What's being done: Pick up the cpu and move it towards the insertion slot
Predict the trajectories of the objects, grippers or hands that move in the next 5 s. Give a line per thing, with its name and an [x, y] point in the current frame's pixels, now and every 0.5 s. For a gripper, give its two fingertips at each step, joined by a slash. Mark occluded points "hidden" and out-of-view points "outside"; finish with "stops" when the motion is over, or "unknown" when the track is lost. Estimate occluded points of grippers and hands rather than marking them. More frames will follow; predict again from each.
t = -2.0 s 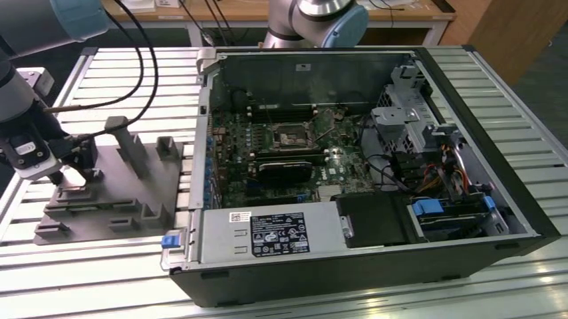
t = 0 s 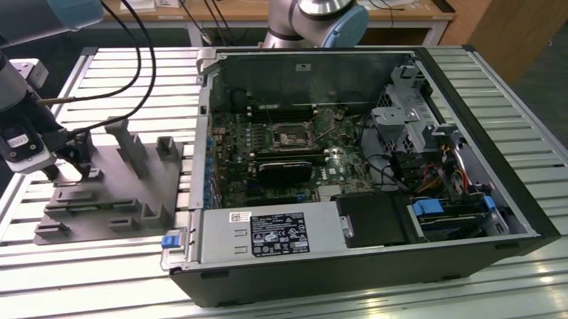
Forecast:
silver square CPU: [68, 174] [67, 172] [65, 170] [64, 169] [63, 168] [62, 166] [61, 165] [60, 164] stops
gripper: [86, 174]/[59, 176] [85, 172]/[57, 174] [84, 171]/[56, 173] [82, 170]/[55, 172] [82, 169]/[54, 171] [81, 168]/[53, 170] [80, 167]/[52, 169] [79, 166]/[51, 168] stops

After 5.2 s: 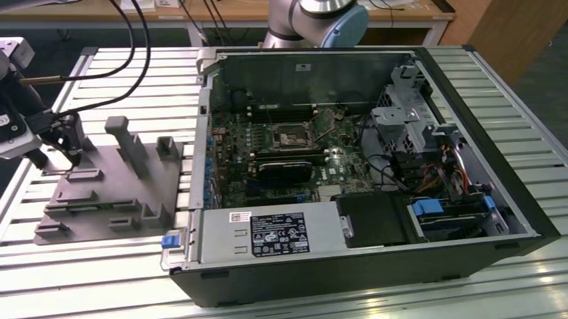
silver square CPU: [57, 161] [55, 160] [54, 158] [51, 156] [50, 154] [49, 152] [47, 151] [45, 149] [44, 147] stops
gripper: [77, 163]/[48, 165] [75, 161]/[46, 163] [73, 159]/[44, 161] [72, 157]/[42, 159] [70, 155]/[40, 157] [69, 154]/[39, 156] [67, 152]/[37, 154] [66, 150]/[35, 152] [65, 149]/[34, 151] [63, 147]/[32, 149] [61, 145]/[30, 147]

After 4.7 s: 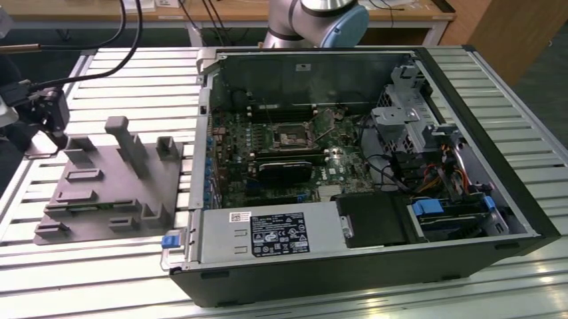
silver square CPU: [41, 145] [40, 143] [38, 142] [36, 141] [35, 139] [34, 138] [33, 136] [32, 135] [30, 133] [27, 130] [24, 127]
gripper: [62, 146]/[31, 148] [60, 144]/[29, 146] [59, 142]/[27, 144] [58, 141]/[26, 142] [56, 139]/[24, 141] [55, 138]/[23, 139] [55, 137]/[22, 138] [54, 135]/[21, 137] [52, 133]/[19, 135] [50, 130]/[16, 132] [47, 127]/[13, 129]

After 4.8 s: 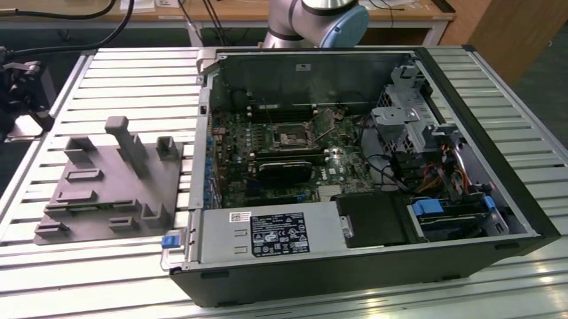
silver square CPU: [25, 128] [22, 125] [18, 121] [15, 117] [9, 111] [2, 100] [0, 95] [1, 93] [1, 91] [3, 90] [7, 90]
gripper: [48, 128]/[15, 130] [45, 125]/[11, 127] [43, 122]/[8, 123] [39, 118]/[4, 119] [31, 107]/outside [24, 99]/outside [18, 92]/outside [20, 91]/outside [24, 91]/outside [28, 91]/outside [32, 91]/outside

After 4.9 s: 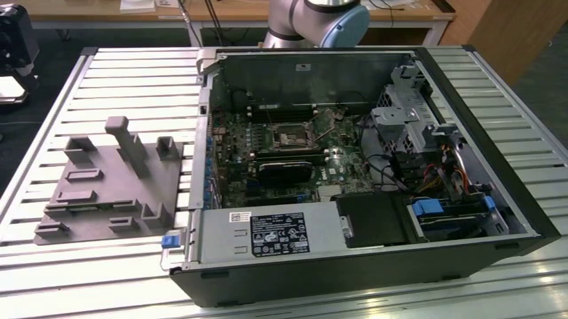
silver square CPU: [6, 90] [8, 90] [10, 90] [12, 90] [14, 89] [17, 89] [20, 89] [23, 89] [26, 89] [29, 89] [33, 89]
gripper: [31, 91]/outside [34, 91]/outside [35, 91]/outside [37, 91]/outside [39, 91]/[0, 92] [42, 90]/[4, 92] [45, 90]/[7, 92] [48, 90]/[10, 92] [51, 90]/[13, 92] [54, 90]/[17, 91] [58, 90]/[20, 91]

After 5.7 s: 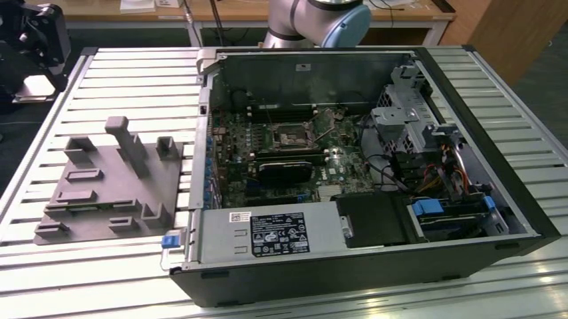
silver square CPU: [36, 89] [39, 88] [42, 88] [45, 88] [48, 88] [51, 88] [54, 88] [56, 88] [58, 88] [64, 87] [73, 87]
gripper: [61, 90]/[23, 91] [64, 90]/[26, 91] [66, 89]/[29, 91] [69, 89]/[32, 91] [72, 89]/[35, 91] [75, 89]/[37, 91] [77, 89]/[40, 91] [79, 89]/[42, 91] [82, 89]/[45, 91] [89, 89]/[52, 90] [96, 89]/[59, 90]

